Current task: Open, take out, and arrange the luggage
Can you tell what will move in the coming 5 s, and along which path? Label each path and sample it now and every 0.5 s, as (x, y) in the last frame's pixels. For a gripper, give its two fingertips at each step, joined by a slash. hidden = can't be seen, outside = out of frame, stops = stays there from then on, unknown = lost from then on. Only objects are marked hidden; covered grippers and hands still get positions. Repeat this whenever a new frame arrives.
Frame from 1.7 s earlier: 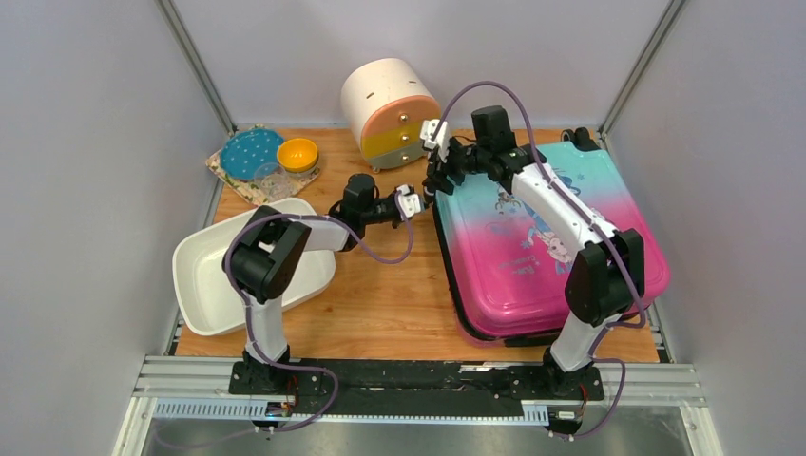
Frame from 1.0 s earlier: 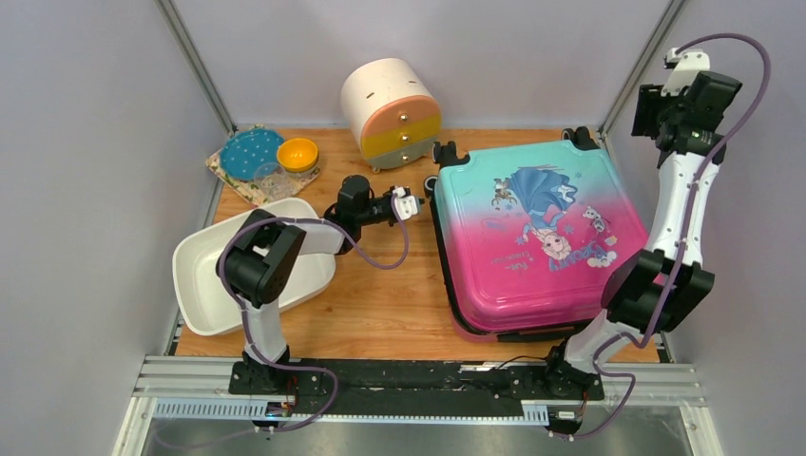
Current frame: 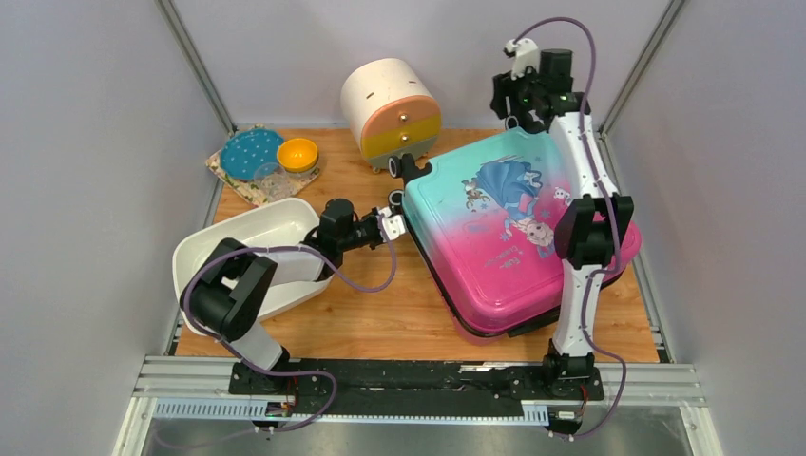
pink and teal suitcase: (518, 231) (524, 232) (532, 231) (540, 232) (540, 228) (534, 209) (533, 204) (533, 204) (533, 204) (534, 208) (535, 213)
robot's left gripper: (403, 223)/(403, 223) (410, 230)/(410, 230) (423, 227)/(423, 227) (431, 233)/(431, 233) (431, 233)/(431, 233) (435, 236)/(435, 236) (445, 241)/(445, 241) (442, 243)/(442, 243) (433, 247)/(433, 247) (419, 251)/(419, 251) (412, 264)/(417, 285)
robot's right gripper: (498, 106)/(517, 98) (630, 156)/(671, 152) (616, 235)/(647, 234) (641, 203)/(670, 205) (638, 304)/(667, 308) (646, 228)/(673, 232) (593, 110)/(622, 107) (435, 129)/(451, 118) (410, 174)/(416, 165) (410, 205)/(412, 197) (414, 224)/(416, 217)

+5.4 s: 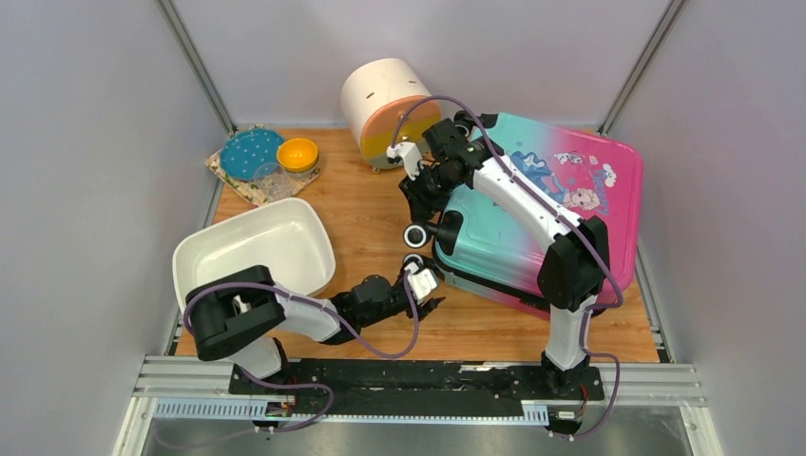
pink and teal suitcase: (535, 213) (535, 213) (535, 213) (535, 213) (535, 213) (535, 213) (537, 216) (542, 223) stops
robot's left gripper: (433, 273)/(445, 296) (444, 272)/(455, 289) (455, 275)/(463, 289) (453, 277)/(453, 277) (426, 265)/(426, 265) (420, 253)/(420, 253) (421, 240)/(421, 240) (399, 247)/(399, 247) (398, 258)/(404, 274) (421, 260)/(422, 286) (441, 261)/(440, 287)
robot's right gripper: (415, 220)/(420, 213) (416, 217)/(422, 210) (420, 215)/(425, 207) (421, 215)/(426, 206) (421, 217)/(423, 213) (418, 223)/(418, 219) (418, 225)/(418, 222) (428, 262)/(428, 254) (472, 127)/(491, 118) (472, 127)/(491, 121) (463, 125)/(479, 118)

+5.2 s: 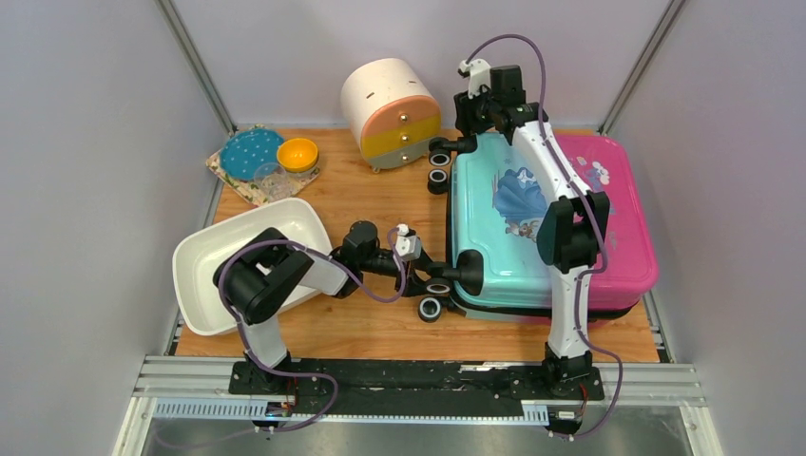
pink and teal suitcase: (547, 227) (547, 227) (543, 227) (539, 227) (536, 227) (534, 223) (530, 221) (522, 236) (514, 248) (508, 256) (507, 256)
robot's left gripper: (443, 274)/(441, 292) (442, 282)/(442, 282) (433, 276)/(433, 276) (429, 269)/(429, 269) (427, 265)/(427, 265) (426, 264)/(426, 264) (424, 268)/(424, 268) (420, 282)/(420, 282) (401, 243)/(401, 243) (382, 218)/(382, 218) (381, 217)/(381, 217)
robot's right gripper: (457, 127)/(470, 121) (446, 133)/(452, 128) (421, 175)/(426, 168) (429, 159)/(447, 144) (452, 115)/(476, 99) (483, 91)/(509, 76) (472, 113)/(492, 94) (433, 140)/(444, 118) (419, 148)/(428, 125) (411, 160)/(417, 136) (400, 198)/(406, 176)

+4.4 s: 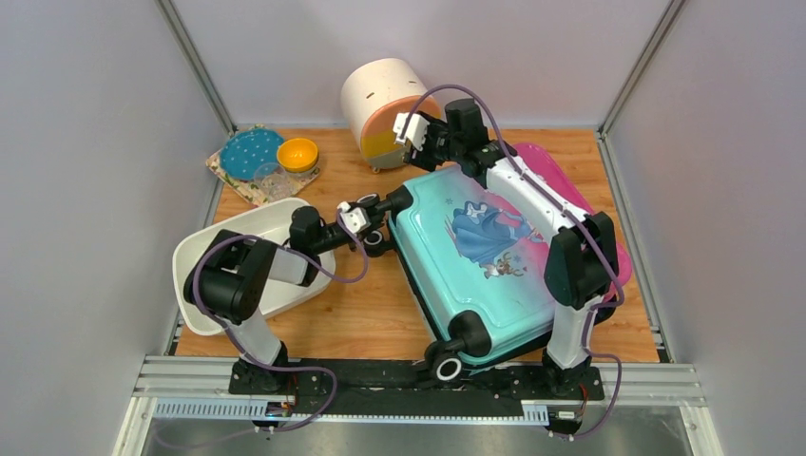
pink and teal suitcase: (508, 256) (508, 256) (506, 257) (506, 259) (506, 260) (508, 260) (509, 261) (500, 243) (490, 220) stops
robot's left gripper: (381, 220)/(381, 220) (382, 216)/(382, 216) (379, 223)/(379, 223) (381, 225)/(381, 225) (381, 226)/(381, 226) (384, 228)/(384, 228) (384, 228)/(384, 228) (382, 227)/(382, 227) (372, 226)/(372, 226) (385, 248)/(385, 248) (385, 249)/(385, 249)
robot's right gripper: (411, 162)/(418, 138) (395, 203)/(399, 179) (545, 179)/(574, 170) (627, 273)/(666, 276) (622, 254)/(657, 256) (632, 277)/(672, 284) (656, 268)/(699, 277) (622, 316)/(655, 323) (588, 238)/(616, 240) (556, 206)/(589, 198) (596, 242)/(626, 249)

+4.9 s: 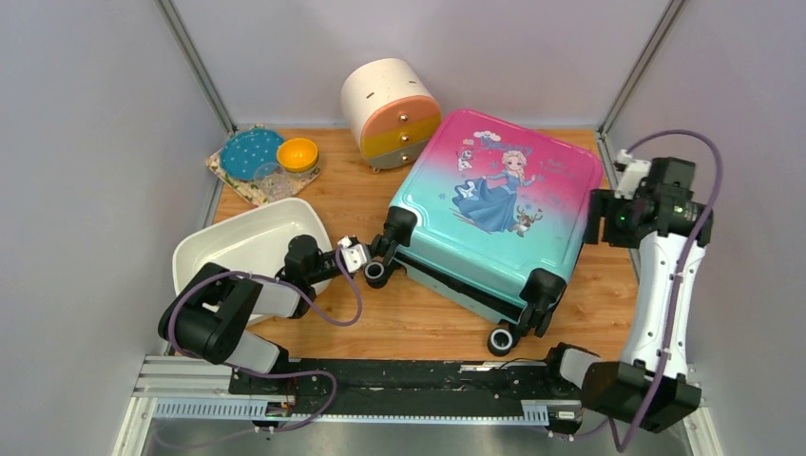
pink and teal suitcase: (492, 219) (492, 219) (485, 208) (485, 202) (487, 200) (487, 201) (486, 202) (498, 197) (507, 196) stops
robot's left gripper: (385, 249)/(385, 249) (386, 249)/(386, 249) (389, 252)/(389, 252) (393, 254)/(393, 254) (398, 255)/(398, 255) (393, 252)/(393, 252) (386, 237)/(386, 237) (400, 204)/(400, 204) (416, 195)/(421, 204) (384, 182)/(397, 201) (391, 159)/(404, 171)
robot's right gripper: (584, 239)/(615, 242) (578, 256)/(598, 266) (565, 207)/(585, 213) (581, 216)/(616, 216) (543, 275)/(573, 269) (555, 272)/(573, 271) (565, 268)/(585, 265) (569, 267)/(588, 262) (570, 270)/(591, 264) (564, 218)/(601, 203) (628, 200)/(652, 203)

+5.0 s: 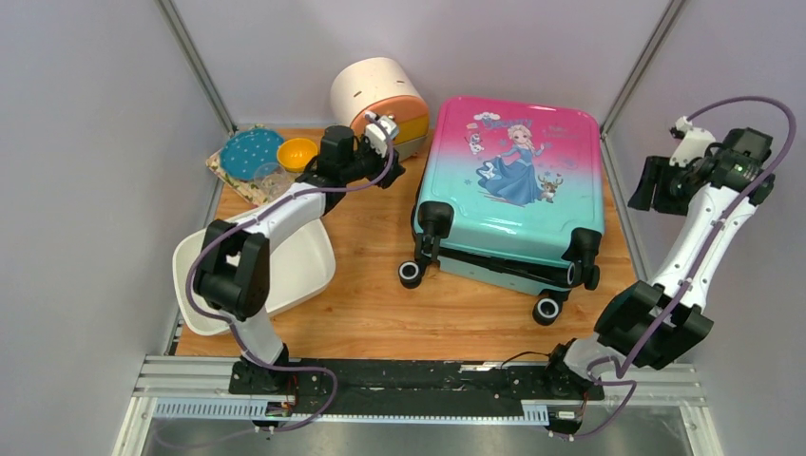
pink and teal suitcase: (509, 196) (524, 198) (528, 199) (513, 190) (510, 188) (510, 188) (509, 189) (506, 191) (506, 191) (505, 193) (502, 199)
robot's left gripper: (392, 159)/(406, 170) (439, 145)/(452, 158) (379, 126)/(400, 140) (353, 229)/(372, 234) (415, 238)/(434, 239) (435, 230)/(453, 226) (450, 230)/(450, 230) (389, 263)/(389, 263) (369, 257)/(383, 260) (374, 261)/(391, 266) (374, 259)/(392, 264)
robot's right gripper: (629, 204)/(653, 207) (627, 274)/(641, 272) (580, 289)/(589, 281) (515, 291)/(521, 273) (539, 223)/(562, 205) (576, 198)/(602, 192) (591, 197)/(617, 193) (604, 196)/(630, 195) (628, 176)/(649, 181) (629, 123)/(645, 124) (576, 156)/(589, 156)

